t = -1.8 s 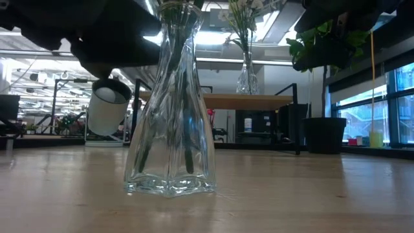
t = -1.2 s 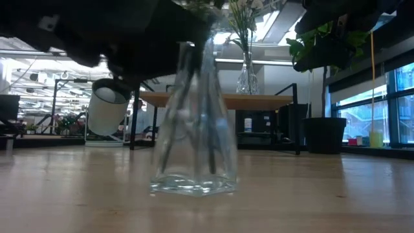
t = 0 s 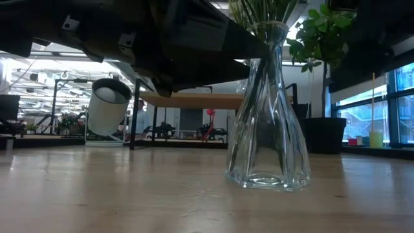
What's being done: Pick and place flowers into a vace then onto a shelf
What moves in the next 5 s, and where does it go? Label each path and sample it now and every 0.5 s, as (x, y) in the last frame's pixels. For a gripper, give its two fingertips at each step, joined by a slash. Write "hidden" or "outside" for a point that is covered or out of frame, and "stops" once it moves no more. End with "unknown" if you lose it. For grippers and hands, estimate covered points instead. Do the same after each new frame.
clear glass vase: (268, 113) (268, 113) (270, 114) (274, 115) (265, 113) (257, 112) (256, 111) (243, 74) (202, 32) (191, 58) (184, 74)
purple flower bouquet: (267, 27) (267, 27) (269, 28) (272, 29) (264, 28) (254, 27) (247, 27) (241, 8) hidden hidden (190, 29)
robot's left gripper: (251, 71)/(264, 51) (250, 72)/(263, 52) (252, 74)/(265, 55) (253, 75)/(267, 55) (260, 79)/(273, 57) (275, 76)/(290, 59) (271, 88)/(280, 79) (257, 48)/(266, 38) (211, 20)/(216, 15) (194, 52)/(198, 51) (192, 70)/(197, 68)
robot's right gripper: (347, 50)/(334, 86) (313, 68)/(304, 104) (293, 70)/(283, 112) (304, 89)/(293, 129) (297, 52)/(283, 112) (287, 45)/(275, 106) (290, 53)/(277, 110) (307, 24)/(288, 87) outside/(294, 7) outside/(270, 35) (260, 16)/(261, 53)

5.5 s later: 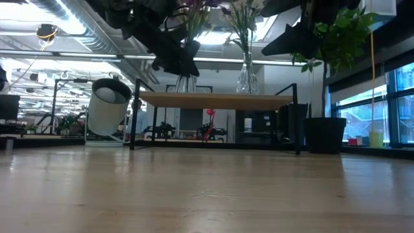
robot's left gripper: (192, 76)/(199, 74) (190, 71)/(198, 69) (182, 71)/(191, 69) (178, 54)/(186, 50) (174, 33)/(181, 27) outside outside outside (110, 8)/outside (101, 13)/(102, 0) (99, 18)/(102, 8)
robot's right gripper: (262, 21)/(263, 56) (265, 26)/(266, 60) (266, 28)/(267, 62) (267, 30)/(268, 63) (271, 28)/(270, 63) (283, 31)/(281, 64) outside/(293, 22) outside/(309, 32) (323, 24)/(310, 54) (326, 35)/(317, 61) (327, 35)/(319, 61)

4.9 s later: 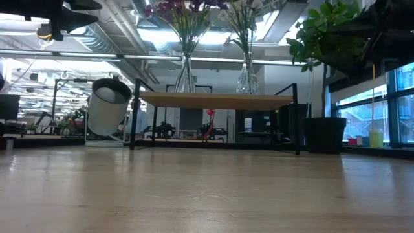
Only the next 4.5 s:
robot's left gripper: (99, 18)/(102, 7) (117, 35)/(121, 26) (117, 45)/(120, 35) (117, 62)/(120, 53) (116, 74)/(120, 66) stops
robot's right gripper: (327, 34)/(319, 60) (325, 38)/(318, 63) (326, 42)/(319, 67) (324, 47)/(317, 70) (324, 49)/(317, 71) (319, 63)/(317, 78) stops

